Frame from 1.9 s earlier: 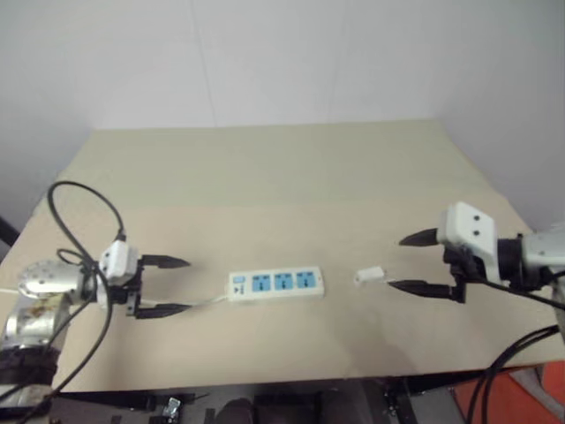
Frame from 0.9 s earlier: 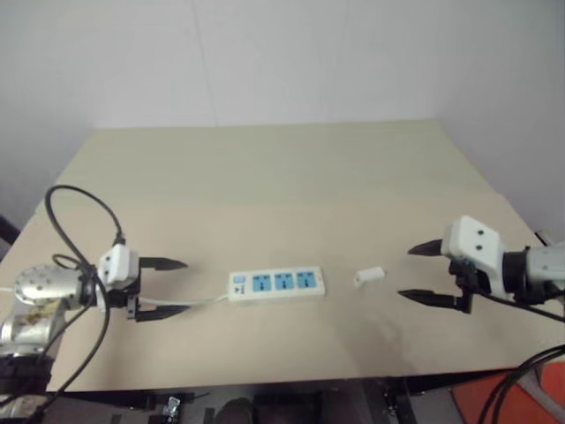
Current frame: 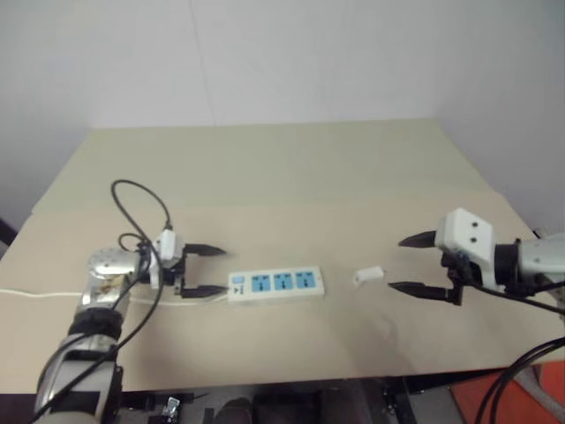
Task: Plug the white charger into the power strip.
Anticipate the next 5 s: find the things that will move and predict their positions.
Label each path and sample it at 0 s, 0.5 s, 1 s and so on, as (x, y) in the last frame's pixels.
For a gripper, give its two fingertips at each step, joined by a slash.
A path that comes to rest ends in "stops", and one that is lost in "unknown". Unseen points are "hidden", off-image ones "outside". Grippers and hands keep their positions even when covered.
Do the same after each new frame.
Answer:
white charger: (369, 276) (369, 276) (369, 276) (369, 276) (369, 276) (369, 276) (369, 276) (369, 276) (369, 276) (362, 271) (325, 244)
left gripper: (227, 253)/(229, 289) (244, 256)/(244, 291) (245, 269)/(244, 306) (248, 273)/(248, 310) (245, 276)/(248, 309) stops
right gripper: (398, 244)/(388, 284) (404, 248)/(389, 286) (401, 252)/(385, 289) (401, 250)/(385, 287) (396, 252)/(381, 290) (376, 249)/(373, 287) (358, 256)/(367, 292) (352, 261)/(363, 294) (353, 262)/(364, 293) (351, 264)/(356, 281) (315, 235)/(315, 252)

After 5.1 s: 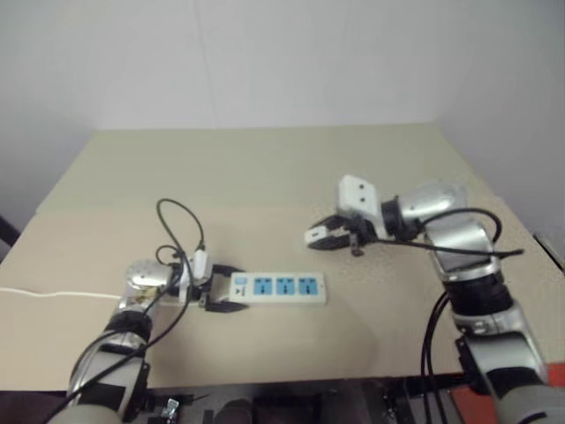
white charger: (318, 238) (298, 250) (277, 262) (263, 265) (262, 267) (262, 266) (262, 268) (263, 271) stops
right gripper: (308, 229)/(306, 246) (289, 239)/(286, 256) (271, 249)/(265, 265) (256, 253)/(251, 268) (255, 254)/(250, 269) (255, 254)/(250, 269) (256, 256)/(251, 271) (257, 259)/(251, 275) (256, 260)/(251, 276) (258, 262)/(252, 279) (264, 254)/(260, 284)

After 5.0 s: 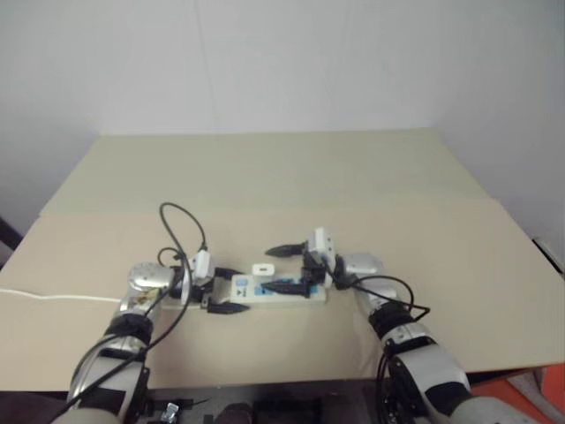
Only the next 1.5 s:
left gripper: (247, 275)/(250, 307) (230, 274)/(233, 309) (207, 274)/(211, 312) (185, 273)/(189, 314)
right gripper: (264, 254)/(260, 284) (296, 256)/(292, 290) (333, 259)/(327, 294) (370, 261)/(363, 299)

